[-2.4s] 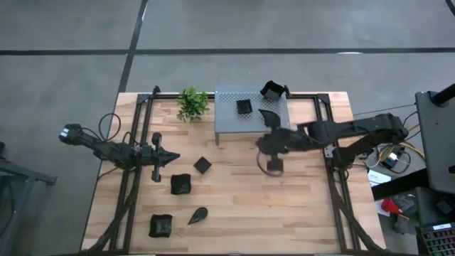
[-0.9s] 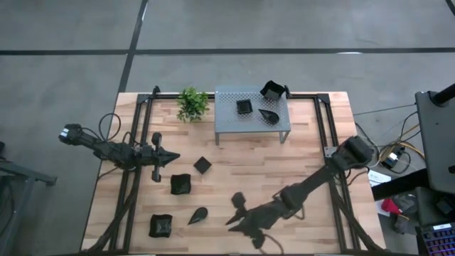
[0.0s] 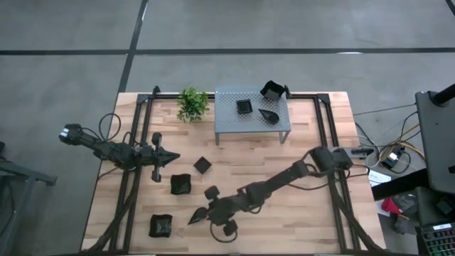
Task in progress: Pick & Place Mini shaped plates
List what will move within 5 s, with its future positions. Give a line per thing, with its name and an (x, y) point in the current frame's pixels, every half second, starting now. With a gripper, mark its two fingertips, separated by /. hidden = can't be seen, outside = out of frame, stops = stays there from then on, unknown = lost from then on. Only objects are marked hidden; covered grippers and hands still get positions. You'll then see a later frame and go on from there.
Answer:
black teardrop-shaped dish: (198, 215) (198, 215) (198, 215) (197, 215) (196, 214) (197, 215) (199, 216) (201, 216) (204, 212) (212, 201) (235, 165)
robot's right gripper: (206, 218)/(204, 213) (202, 210)/(200, 206) (201, 210)/(200, 206) (200, 211)/(199, 207) (200, 211)/(199, 207) (200, 210)/(199, 208) (201, 209)/(201, 209) (202, 209)/(202, 209) (204, 207)/(204, 207) (212, 197)/(212, 197) (238, 162)/(238, 162)

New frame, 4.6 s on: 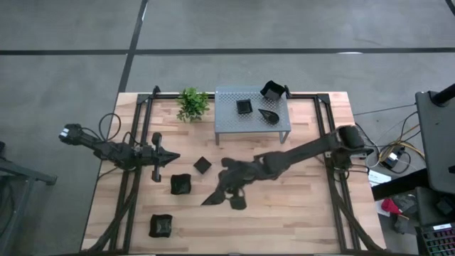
black teardrop-shaped dish: (214, 198) (240, 156) (268, 124) (270, 115) stops
robot's left gripper: (180, 156)/(180, 156) (180, 156)/(180, 156) (180, 156)/(180, 156) (180, 156)/(180, 156) (180, 156)/(180, 156) (180, 156)/(180, 156) (180, 156)/(180, 156) (180, 156)/(180, 156) (179, 153)/(179, 153) (172, 144)/(172, 144) (190, 153)/(190, 153)
robot's right gripper: (216, 192)/(216, 192) (244, 152)/(244, 152) (274, 121)/(274, 121) (277, 112)/(277, 112) (276, 113)/(276, 113) (275, 113)/(277, 112) (273, 126)/(275, 123) (276, 157)/(276, 155) (277, 171)/(277, 168) (277, 171)/(276, 168) (277, 167)/(276, 164)

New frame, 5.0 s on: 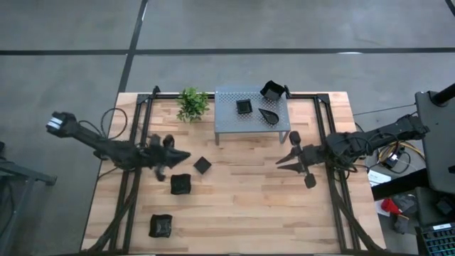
black wavy square bowl: (181, 184) (181, 184) hidden hidden hidden hidden (232, 202) (242, 201) (248, 208) (249, 208) (248, 203)
robot's left gripper: (190, 153)/(190, 153) (205, 178)/(207, 183) (189, 198)/(190, 203) (188, 194)/(189, 199) (187, 193)/(188, 197) (194, 198)/(194, 199) (230, 205)/(230, 205) (238, 204)/(238, 204) (245, 213)/(245, 213) (245, 211)/(245, 211) (247, 203)/(247, 205)
robot's right gripper: (277, 167)/(276, 164) (277, 166)/(277, 164) (276, 167)/(276, 165) (276, 167)/(275, 165) (276, 167)/(275, 165) (276, 169)/(275, 166) (277, 189)/(275, 187) (263, 199)/(257, 191) (259, 210)/(252, 203) (257, 210)/(252, 205) (255, 207)/(255, 207)

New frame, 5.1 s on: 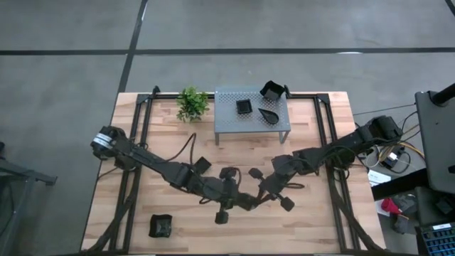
black wavy square bowl: (247, 202) (245, 172) (257, 136) (272, 104) hidden hidden (273, 90) stops
robot's left gripper: (248, 198)/(247, 201) (246, 175)/(247, 185) (251, 179)/(252, 189) (247, 182)/(248, 192) (247, 183)/(247, 193) (247, 184)/(247, 194) (247, 184)/(247, 194) (247, 185)/(247, 195) (235, 200)/(234, 209) (198, 237)/(198, 246) (170, 247)/(171, 254)
robot's right gripper: (254, 206)/(254, 206) (248, 184)/(248, 184) (262, 147)/(262, 147) (271, 106)/(271, 106) (271, 92)/(271, 92) (270, 93)/(270, 93) (271, 96)/(272, 94) (265, 103)/(269, 98) (259, 128)/(260, 123) (254, 157)/(255, 151) (250, 163)/(251, 157)

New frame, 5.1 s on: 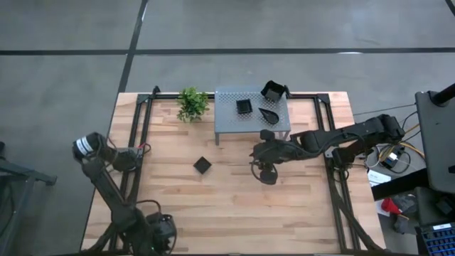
black wavy square bowl: (161, 226) (161, 226) hidden hidden hidden hidden (207, 214) (223, 207) (225, 202) (226, 192) (227, 188)
robot's left gripper: (170, 248)/(170, 254) (166, 249)/(166, 253) (162, 240)/(162, 244) (164, 238)/(164, 242) (164, 234)/(165, 238) (175, 236)/(175, 236) (204, 221)/(204, 221) (219, 215)/(219, 215) (220, 213)/(220, 213) (221, 202)/(221, 202) (221, 193)/(221, 193)
robot's right gripper: (250, 163)/(250, 157) (250, 162)/(250, 157) (248, 162)/(248, 157) (247, 161)/(248, 157) (248, 162)/(248, 158) (249, 164)/(249, 161) (249, 191)/(247, 189) (240, 209)/(235, 201) (234, 210)/(229, 203) (232, 205)/(229, 198) (232, 202)/(231, 200)

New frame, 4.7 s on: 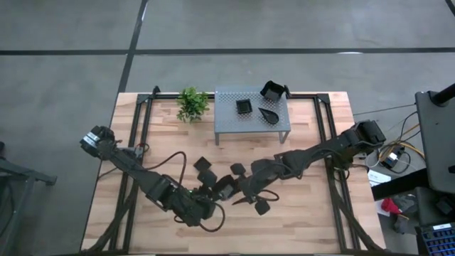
black wavy square bowl: (226, 188) (227, 188) (247, 150) (267, 113) (273, 94) hidden hidden hidden hidden hidden (273, 90)
robot's left gripper: (220, 196)/(220, 196) (224, 190)/(224, 190) (224, 169)/(226, 178) (228, 170)/(232, 178) (230, 166)/(234, 174) (230, 167)/(234, 175) (230, 167)/(234, 175) (230, 167)/(234, 175) (230, 167)/(234, 176) (224, 158)/(229, 164) (220, 153)/(226, 159)
robot's right gripper: (232, 204)/(229, 198) (231, 200)/(231, 200) (235, 175)/(235, 175) (255, 130)/(255, 130) (268, 98)/(268, 98) (267, 92)/(267, 92) (267, 93)/(267, 92) (265, 95)/(267, 92) (262, 103)/(266, 96) (259, 120)/(261, 113) (260, 141)/(261, 135)

